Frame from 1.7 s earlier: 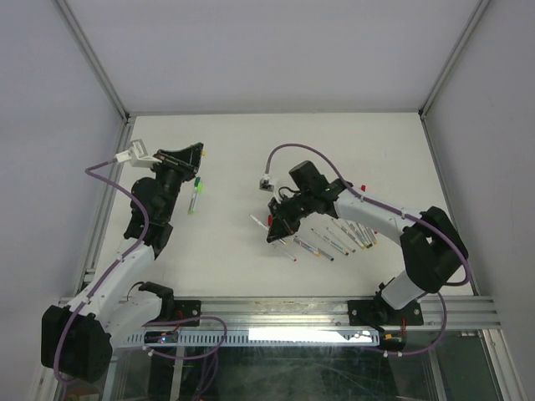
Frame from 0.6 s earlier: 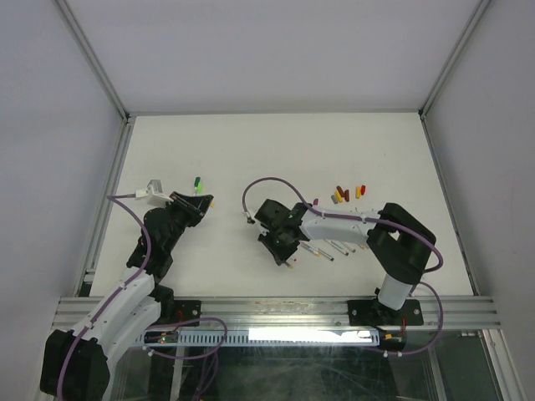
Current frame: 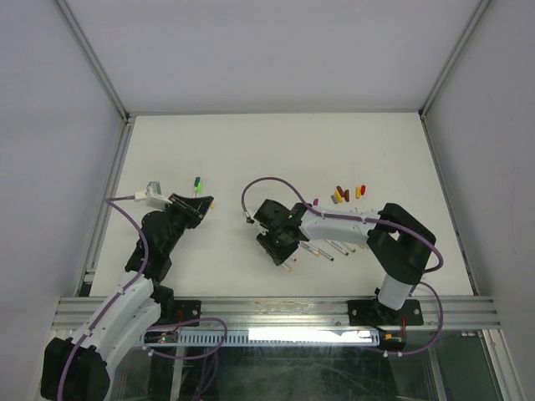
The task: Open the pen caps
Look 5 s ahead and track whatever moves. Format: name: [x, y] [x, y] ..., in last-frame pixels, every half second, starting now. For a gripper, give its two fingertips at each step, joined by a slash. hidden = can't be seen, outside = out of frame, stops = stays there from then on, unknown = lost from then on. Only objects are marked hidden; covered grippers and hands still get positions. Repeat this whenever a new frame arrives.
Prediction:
yellow pen cap: [211, 206] [223, 215] [234, 225] hidden hidden [262, 224] stops
robot's left gripper: [210, 198]/[211, 197] [214, 201]/[215, 200] [233, 216]/[234, 216] [256, 219]/[258, 218] [257, 223]/[262, 222] [251, 221]/[264, 218] [198, 202]/[224, 195] [178, 197]/[190, 192] [186, 200]/[193, 198] stops
robot's right gripper: [278, 263]/[282, 258] [275, 258]/[281, 250] [273, 223]/[280, 215] [283, 200]/[292, 184] [298, 199]/[304, 187] stops

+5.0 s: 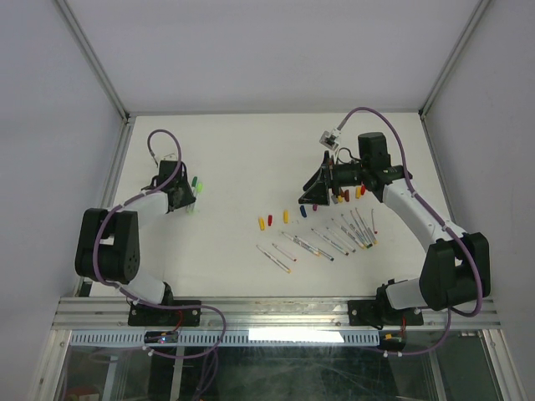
dark green pen cap: [195, 181] hidden hidden hidden [235, 175] [259, 176] [288, 177] [293, 176] hidden hidden hidden
white pen with dark green end: [191, 196] [188, 197] [186, 198] [184, 197] [216, 195] [259, 198] [287, 200] [293, 199] [303, 213] [310, 221] [312, 219]
robot's left gripper: [185, 201]/[191, 199] [186, 200]/[188, 200] [178, 205]/[184, 203] [180, 202]/[181, 202] [201, 192]/[201, 192] [268, 207]/[268, 207] [290, 201]/[290, 201] [292, 203]/[293, 203] [294, 204]/[294, 204] [289, 206]/[298, 210] [308, 230]/[314, 236]
robot's right gripper: [299, 200]/[303, 188] [299, 200]/[303, 189] [299, 200]/[303, 189] [299, 201]/[302, 189] [292, 215]/[294, 204] [288, 206]/[292, 196] [285, 203]/[289, 198] [285, 202]/[287, 199] [288, 198]/[288, 198] stops

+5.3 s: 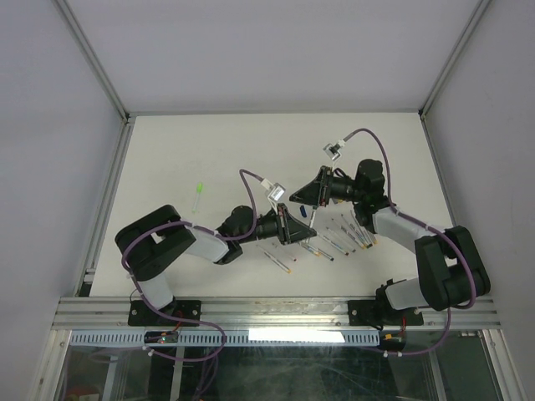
dark green pen cap: hidden [292, 186] [291, 184] [290, 182] [288, 184] [285, 192] [280, 192] [256, 177] [206, 155] hidden hidden
white pen with dark green end: [313, 221] [297, 211] [294, 207] [294, 205] [294, 206] [294, 213] [291, 214] [277, 217] [260, 248] [259, 265] [263, 260]
robot's left gripper: [315, 231]/[316, 231] [301, 220]/[302, 220] [299, 211]/[299, 211] [301, 212]/[302, 212] [280, 209]/[290, 223] [279, 188]/[287, 198] [290, 197]/[290, 198] [255, 166]/[256, 166] [214, 166]/[215, 165] [214, 211]/[215, 210] [223, 216]/[224, 215]
robot's right gripper: [290, 197]/[291, 196] [295, 200]/[295, 191] [287, 203]/[287, 200] [285, 203]/[285, 203] [286, 204]/[286, 204] [286, 215]/[285, 215] [284, 217]/[284, 217] [270, 223]/[270, 223] [251, 253]/[251, 253] [256, 264]/[256, 264] [259, 260]/[261, 258]

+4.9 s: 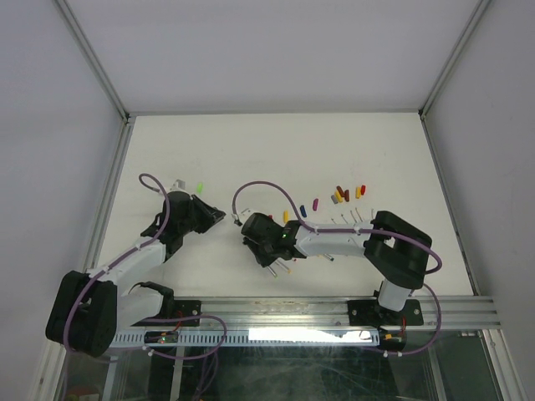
light green pen cap: [200, 187] [200, 187] [200, 187] [200, 187] [200, 187] hidden [200, 187] hidden hidden hidden [233, 196]
white pen with light green end: [196, 200] [196, 200] [196, 200] [196, 200] [196, 200] hidden [196, 200] [196, 200] [196, 200] [214, 205] [234, 211]
robot's left gripper: [222, 215]/[223, 214] [229, 224]/[230, 223] [240, 223]/[241, 222] [244, 220]/[251, 218] [229, 207]/[248, 204] [183, 204]/[210, 197] [180, 208]/[205, 201] [190, 200]/[202, 197] [196, 198]/[196, 198] [202, 207]/[203, 207] [237, 209]/[238, 209]
robot's right gripper: [259, 260]/[261, 259] [258, 258]/[263, 254] [259, 245]/[268, 239] [277, 215]/[283, 209] [281, 217]/[284, 209] [284, 215]/[287, 206] [285, 215]/[288, 206] [285, 216]/[288, 207] [284, 220]/[287, 212] [278, 224]/[281, 218] [274, 224]/[278, 216]

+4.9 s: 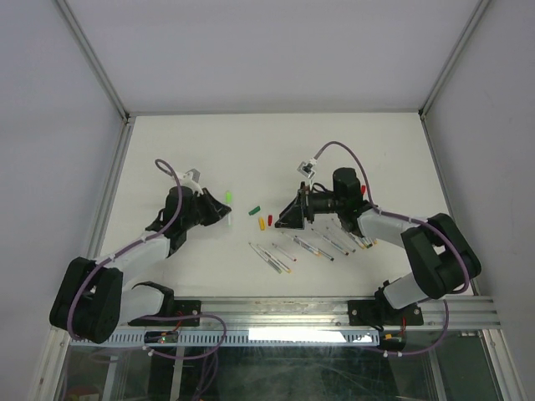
light green pen cap: [228, 196] [265, 196] [274, 193] [272, 190] [271, 192] stops
white pen with light green end: [229, 211] [265, 212] [277, 210] [277, 208] [277, 208] stops
robot's left gripper: [229, 209]/[229, 209] [271, 210]/[271, 209] [277, 206]/[277, 206] [270, 204]/[276, 203] [251, 196]/[265, 202] [246, 198]/[257, 205] [251, 200]/[258, 208] [254, 202]/[260, 209] [256, 201]/[261, 208] [262, 199]/[267, 204] [276, 193]/[279, 195]

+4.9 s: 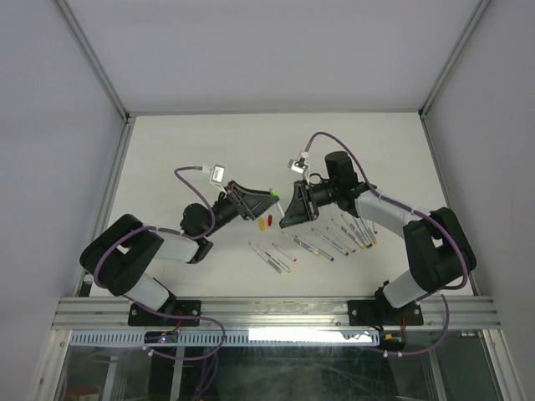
light green pen cap: [274, 194] [275, 193] [279, 195] [238, 148] [208, 156] hidden hidden [222, 221] stops
white pen with light green end: [281, 210] [282, 210] [286, 214] [279, 216] [269, 233] [257, 245] [249, 258] stops
robot's left gripper: [274, 193]/[278, 196] [280, 192]/[281, 193] [284, 197]/[285, 197] [250, 154]/[251, 154] [214, 154]/[215, 153] [212, 204]/[213, 203] [214, 223]/[215, 221] [219, 225]/[223, 222] [217, 224]/[223, 220] [211, 214]/[223, 205] [208, 198]/[227, 190]
robot's right gripper: [280, 224]/[280, 224] [279, 223]/[279, 223] [278, 220]/[278, 218] [272, 218]/[272, 217] [263, 238]/[263, 238] [249, 254]/[249, 254] [246, 265]/[247, 265] [248, 256]/[250, 254] [247, 256]/[251, 253] [249, 247]/[254, 241] [298, 195]/[306, 181]

